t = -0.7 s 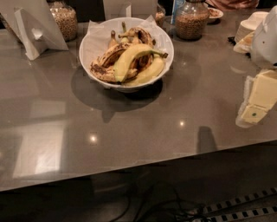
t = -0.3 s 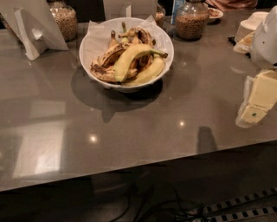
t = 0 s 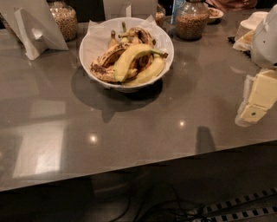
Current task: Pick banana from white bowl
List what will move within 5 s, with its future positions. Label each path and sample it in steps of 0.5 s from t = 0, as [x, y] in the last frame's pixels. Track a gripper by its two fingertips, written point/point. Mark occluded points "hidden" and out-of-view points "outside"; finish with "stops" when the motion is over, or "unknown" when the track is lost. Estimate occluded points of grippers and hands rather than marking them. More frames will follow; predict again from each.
robot gripper: [233, 47]/[238, 124] [222, 37]/[227, 117] [210, 25]/[217, 106] [196, 12]/[206, 94] [188, 8]/[200, 89] [179, 8]/[195, 87] [164, 9]/[185, 84] [154, 10]/[179, 82] [146, 12]/[173, 75] [138, 20]/[162, 64] [131, 29]/[152, 60]

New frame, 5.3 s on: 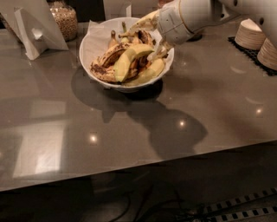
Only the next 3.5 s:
yellow banana: [133, 55] [133, 55] [133, 55] [133, 55] [133, 56] [133, 56] [137, 53] [142, 49]
robot gripper: [127, 32]/[148, 59] [122, 34]/[143, 60] [119, 36]/[138, 63] [119, 39]/[136, 65] [120, 44]/[134, 65] [121, 48]/[134, 64] [126, 45]/[138, 61] [130, 42]/[142, 59]

